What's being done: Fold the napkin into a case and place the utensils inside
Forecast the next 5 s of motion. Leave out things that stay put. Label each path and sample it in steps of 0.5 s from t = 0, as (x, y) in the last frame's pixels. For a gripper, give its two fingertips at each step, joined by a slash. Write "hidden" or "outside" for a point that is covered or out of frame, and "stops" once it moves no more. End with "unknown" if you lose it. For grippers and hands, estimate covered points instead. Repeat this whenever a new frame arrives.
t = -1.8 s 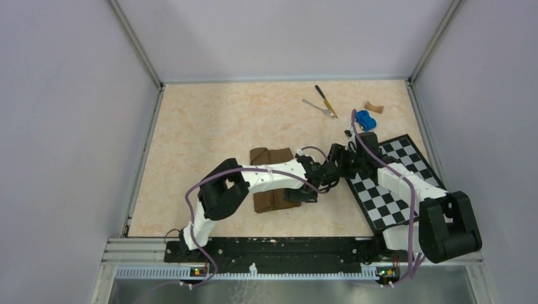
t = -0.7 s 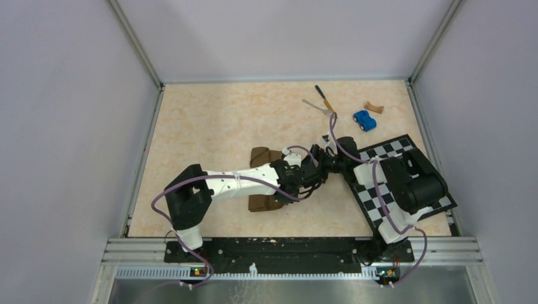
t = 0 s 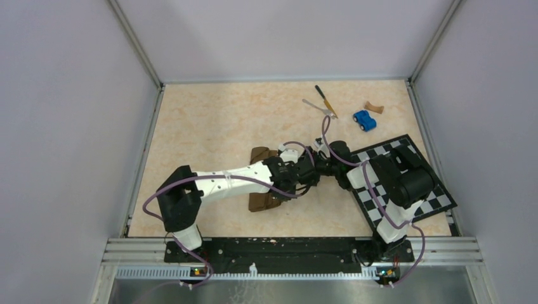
robot's left gripper: (283, 195)/(283, 195) (277, 189)/(277, 189) (278, 190)/(278, 190) (281, 194)/(281, 194) (278, 193)/(278, 193) (278, 192)/(278, 192) (282, 195)/(282, 195) (283, 195)/(283, 195) (287, 197)/(287, 197) (267, 164)/(270, 163) (269, 167)/(269, 167)
robot's right gripper: (285, 172)/(293, 179) (285, 171)/(293, 179) (285, 171)/(293, 179) (284, 171)/(293, 179) (284, 171)/(293, 179) (278, 174)/(286, 182) (281, 168)/(287, 175) (283, 160)/(289, 168) (288, 165)/(289, 166) stops

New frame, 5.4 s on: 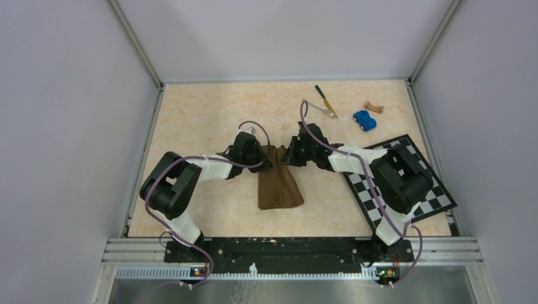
brown cloth napkin: (278, 181) (273, 181) (272, 181) (271, 178) (269, 176) (267, 175) (264, 175) stops
robot's left gripper: (272, 166)/(272, 166) (272, 166)/(272, 166) (263, 170)/(269, 168) (258, 182)/(262, 181) (259, 180)/(263, 179) (260, 180)/(262, 180) (245, 179)/(259, 175) (247, 174)/(263, 170) (251, 172)/(256, 170) (251, 172)/(253, 171) (251, 174)/(253, 173)
robot's right gripper: (280, 162)/(280, 162) (270, 163)/(270, 163) (272, 162)/(272, 162) (268, 161)/(268, 161) (265, 163)/(265, 163) (262, 164)/(262, 164) (259, 162)/(259, 162) (259, 162)/(259, 162) (255, 163)/(258, 165) (263, 168)/(270, 170) (258, 192)/(259, 192)

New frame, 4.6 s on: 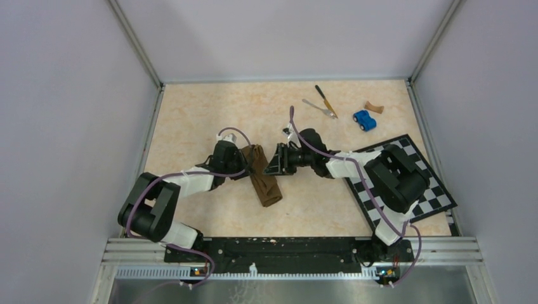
robot's left gripper: (251, 172)/(253, 171) (251, 175)/(253, 174) (239, 167)/(256, 162) (249, 154)/(264, 152) (247, 156)/(247, 156) (245, 164)/(245, 164) (252, 158)/(252, 158) (254, 158)/(254, 158) (254, 158)/(254, 158) (254, 158)/(254, 158) (235, 161)/(251, 153)
robot's right gripper: (263, 172)/(268, 173) (260, 196)/(260, 196) (260, 196)/(260, 196) (261, 196)/(261, 196) (261, 196)/(261, 196) (262, 197)/(263, 197) (256, 172)/(264, 164) (250, 170)/(258, 161) (249, 166)/(254, 162) (254, 163)/(254, 163) (253, 164)/(253, 164)

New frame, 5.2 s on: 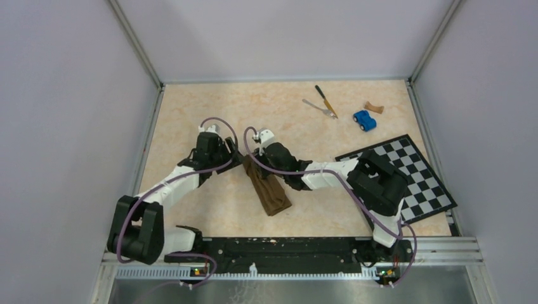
robot's left gripper: (233, 164)/(245, 159) (245, 161)/(251, 162) (246, 161)/(252, 162) (246, 160)/(250, 160) (245, 160)/(250, 161) (247, 161)/(247, 161) (246, 161)/(246, 161) (247, 160)/(247, 160) (247, 161)/(247, 161) (245, 162)/(245, 162) (242, 162)/(242, 162)
robot's right gripper: (254, 163)/(254, 163) (256, 162)/(256, 162) (255, 160)/(255, 160) (255, 160)/(255, 160) (256, 161)/(256, 161) (256, 162)/(256, 162) (254, 168)/(254, 168) (252, 171)/(252, 171) (251, 168)/(251, 168) (247, 172)/(250, 171) (245, 168)/(252, 164)

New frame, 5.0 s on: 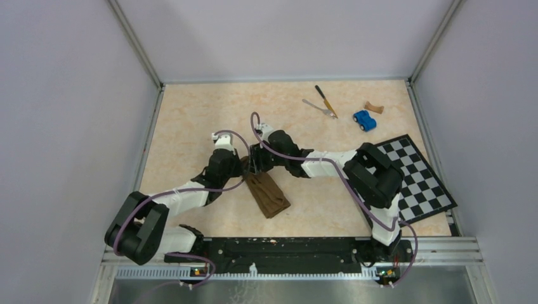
robot's left gripper: (242, 162)/(242, 162) (242, 163)/(242, 163) (241, 163)/(241, 163) (223, 161)/(233, 155) (233, 164)/(236, 161) (227, 170)/(236, 164) (235, 175)/(240, 171) (239, 173)/(241, 172) (240, 175)/(241, 174) (242, 175)/(242, 175) (233, 170)/(233, 170)
robot's right gripper: (245, 167)/(252, 164) (248, 167)/(248, 167) (241, 166)/(242, 166) (242, 164)/(243, 165) (238, 163)/(238, 163) (240, 165)/(244, 165) (249, 166)/(256, 162) (247, 176)/(254, 169) (249, 175)/(252, 172) (244, 170)/(244, 170) (242, 173)/(245, 171)

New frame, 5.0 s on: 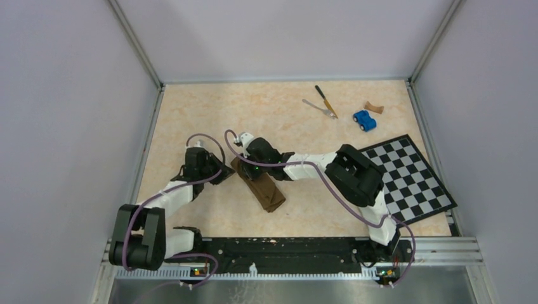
brown cloth napkin: (258, 183) (260, 183) (259, 184) (257, 187) (254, 189) (242, 192) (254, 188) (257, 185) (257, 183) (261, 178) (265, 172)
robot's left gripper: (233, 171)/(234, 171) (239, 159)/(239, 159) (243, 163)/(243, 163) (243, 163)/(243, 162) (208, 142)/(218, 134) (192, 142)/(204, 134) (210, 152)/(220, 147) (234, 162)/(241, 158) (242, 165)/(246, 161) (242, 157)/(250, 152) (248, 160)/(256, 155)
robot's right gripper: (242, 172)/(244, 171) (245, 172)/(248, 170) (246, 186)/(255, 175) (251, 187)/(256, 179) (251, 184)/(251, 184) (235, 191)/(235, 191) (253, 183)/(253, 185) (270, 168)/(278, 167) (273, 200)/(276, 197) (270, 195)/(276, 191) (283, 174)/(290, 172)

